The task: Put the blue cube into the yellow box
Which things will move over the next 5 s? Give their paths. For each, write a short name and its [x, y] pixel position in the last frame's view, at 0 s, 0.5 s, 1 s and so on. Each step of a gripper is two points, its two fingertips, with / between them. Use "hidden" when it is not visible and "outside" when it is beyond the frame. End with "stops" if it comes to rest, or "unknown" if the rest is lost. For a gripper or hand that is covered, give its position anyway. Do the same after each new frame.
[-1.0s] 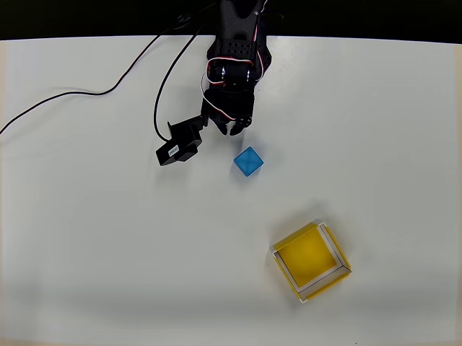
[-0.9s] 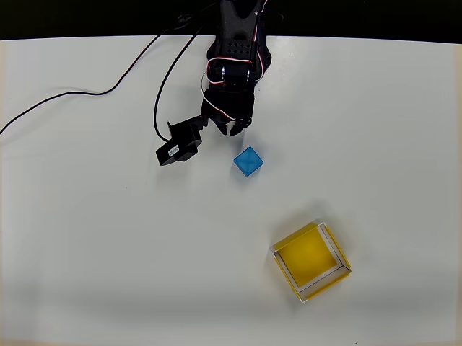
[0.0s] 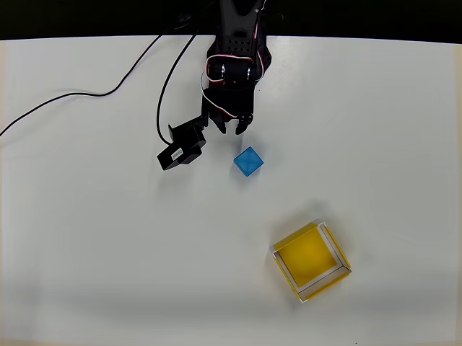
blue cube: [248, 161] [248, 161] [248, 161] [248, 161] [248, 161] [248, 161] [248, 162] [248, 168] [256, 193] [278, 238] [298, 273]
gripper: [226, 131]/[234, 131] [225, 136]/[247, 139] [227, 155]/[267, 160] [235, 157]/[275, 157] [232, 164]/[270, 155] [233, 170]/[268, 159] [237, 169]/[264, 159] [238, 170]/[254, 164] [236, 193]/[254, 186] [257, 258]/[276, 250] [291, 287]/[309, 279]

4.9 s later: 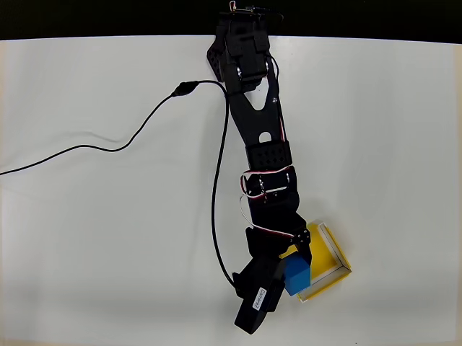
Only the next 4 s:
blue cube: [296, 273] [306, 270] [309, 265] [302, 270] stops
gripper: [284, 282]/[303, 274] [306, 281]/[324, 273] [300, 271]/[318, 264] [295, 270]/[320, 262] [293, 285]/[309, 279] [258, 236]/[258, 236] [239, 177]/[239, 177] [226, 149]/[226, 149] [226, 134]/[226, 134]

